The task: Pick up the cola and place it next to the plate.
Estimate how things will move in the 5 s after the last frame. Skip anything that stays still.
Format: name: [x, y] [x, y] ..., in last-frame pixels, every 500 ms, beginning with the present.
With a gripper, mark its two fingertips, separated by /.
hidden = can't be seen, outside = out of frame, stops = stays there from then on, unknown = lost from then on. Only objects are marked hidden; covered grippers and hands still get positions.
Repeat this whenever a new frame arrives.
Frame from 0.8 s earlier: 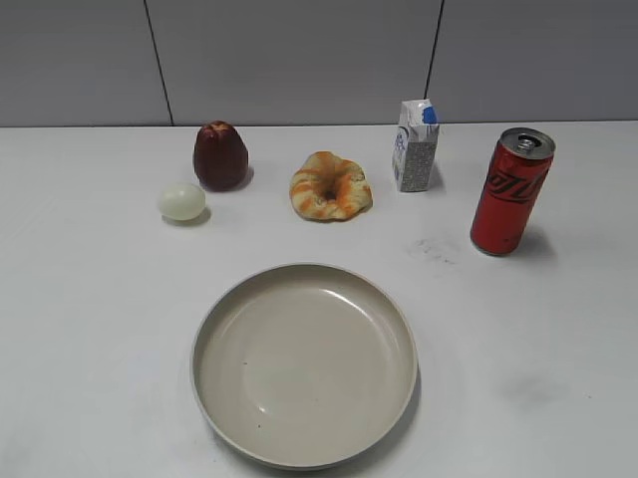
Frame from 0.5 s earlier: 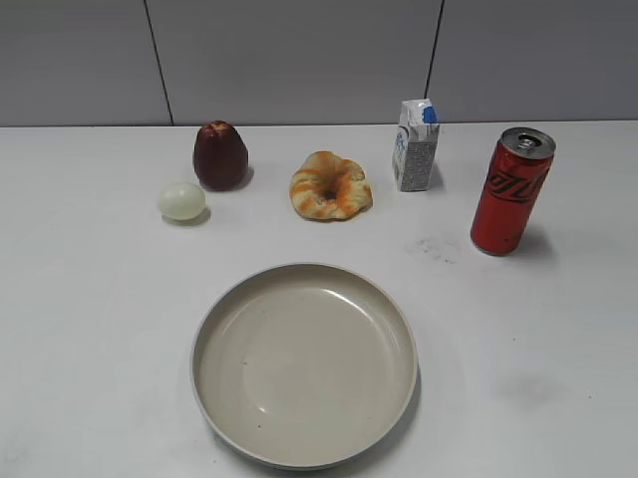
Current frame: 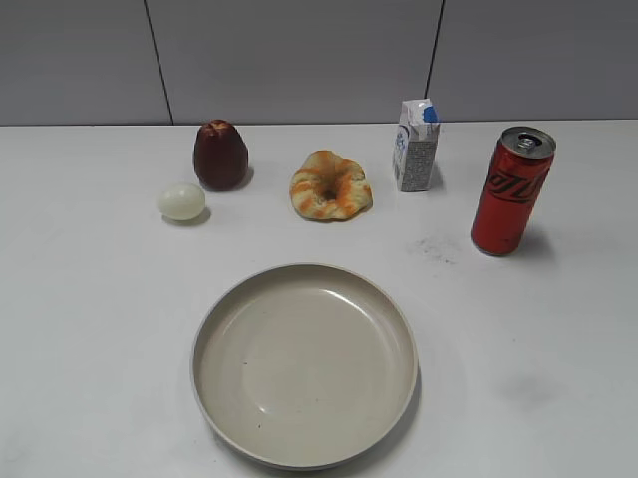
red cola can: [512, 191] [512, 191] [512, 191] [512, 191] [512, 191] [510, 179] [467, 158] [379, 158] [342, 194] [338, 197] [333, 200]
robot's right gripper: outside outside [636, 89]/outside [510, 91]/[573, 85] [500, 142]/[560, 130] [493, 162]/[538, 154] [466, 113]/[513, 110] [338, 134]/[383, 119] [320, 190]/[361, 174] [312, 189]/[360, 171] [363, 65]/[423, 50]

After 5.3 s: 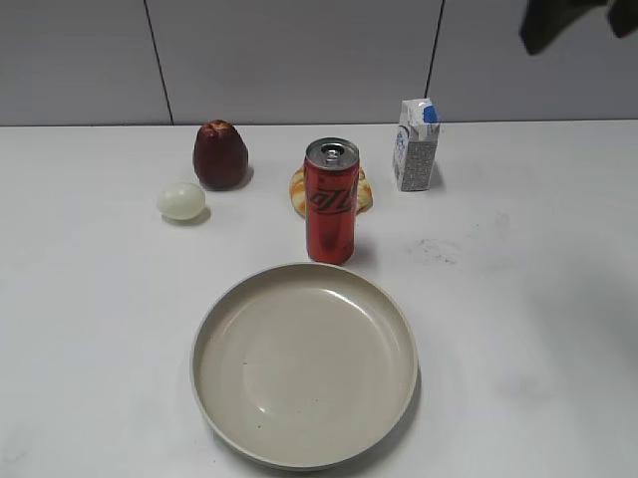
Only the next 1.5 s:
robot's right gripper: [528, 41]/[601, 30] outside outside outside

